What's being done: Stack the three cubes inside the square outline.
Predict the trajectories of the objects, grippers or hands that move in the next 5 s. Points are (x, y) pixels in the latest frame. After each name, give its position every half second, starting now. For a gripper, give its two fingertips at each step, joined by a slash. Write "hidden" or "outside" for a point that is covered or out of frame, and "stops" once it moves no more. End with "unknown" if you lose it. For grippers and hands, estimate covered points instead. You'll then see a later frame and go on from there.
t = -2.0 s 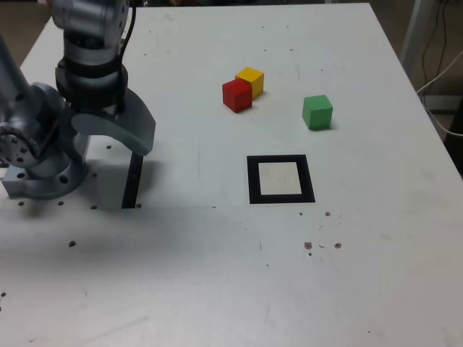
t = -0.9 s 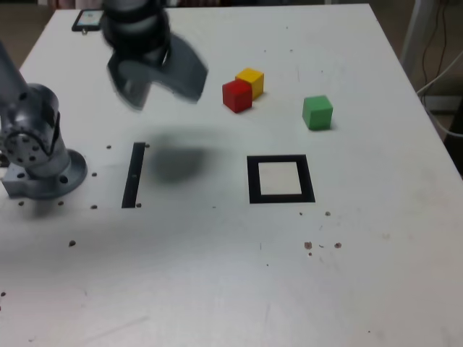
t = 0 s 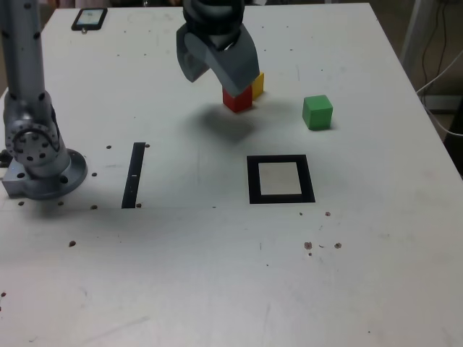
red cube: (237, 95) (237, 95) (237, 95) (238, 97) (237, 93) (231, 79) (243, 101) (259, 133) (273, 159) (272, 162) (271, 164)
gripper: (244, 105)/(204, 76) (248, 125)/(211, 95) (254, 128)/(220, 102) (247, 122)/(226, 107) (247, 116)/(227, 104) (238, 102)/(223, 93) (226, 125)/(207, 117) (272, 159)/(250, 153) (284, 183)/(262, 179) (285, 183)/(260, 179) (296, 186)/(252, 177)

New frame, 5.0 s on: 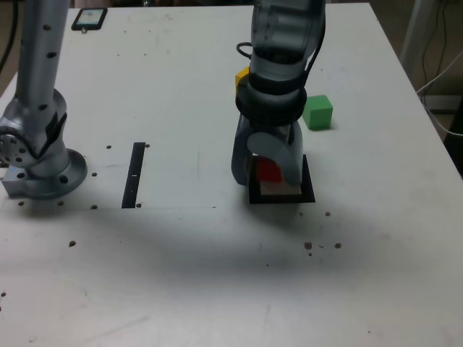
yellow cube: (250, 83) (250, 83) (250, 83) (250, 83) (250, 83) (250, 83) (254, 82) (256, 82) (255, 83) (262, 65) (262, 61)
gripper: (296, 186)/(252, 177) (307, 185)/(244, 172) (289, 128)/(225, 119) (259, 77)/(205, 66) (268, 81)/(219, 70) (275, 96)/(230, 84) (282, 100)/(241, 87) (275, 95)/(243, 85) (272, 96)/(246, 88) (273, 74)/(253, 70) (273, 71)/(249, 67)

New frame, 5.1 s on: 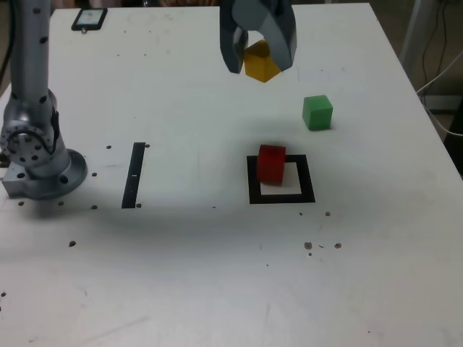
yellow cube: (262, 61) (265, 88) (268, 115) (271, 142) (272, 144) (274, 145) stops
gripper: (275, 73)/(250, 69) (282, 117)/(255, 114) (280, 153)/(254, 151) (283, 154)/(258, 152) (302, 154)/(258, 151) (323, 152)/(257, 146) (306, 134)/(242, 124) (320, 113)/(254, 102) (333, 98)/(271, 85) (339, 116)/(282, 101) (349, 125)/(295, 111)

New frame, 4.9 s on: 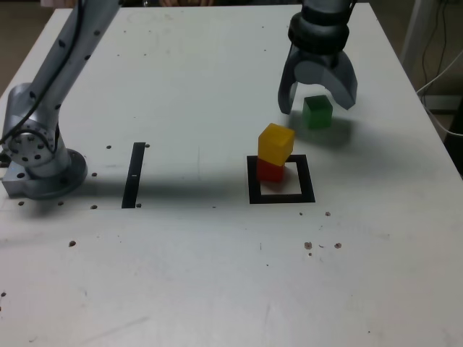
green cube: (318, 113) (318, 113) (315, 113) (301, 103) (288, 93) (276, 90) (272, 111) (274, 118) (276, 123) stops
gripper: (350, 121)/(295, 106) (340, 128)/(299, 117) (325, 129)/(303, 123) (312, 121)/(302, 118) (302, 89)/(292, 86) (277, 108)/(266, 104) (271, 130)/(260, 125) (278, 137)/(264, 132) (302, 152)/(263, 137) (320, 155)/(255, 131) (294, 102)/(223, 84)

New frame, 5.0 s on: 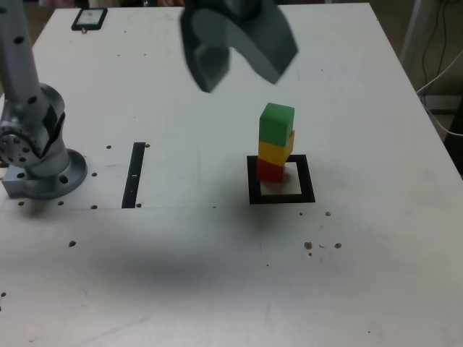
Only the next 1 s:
gripper: (294, 102)/(223, 84) (220, 126)/(155, 105) (183, 163)/(122, 146)

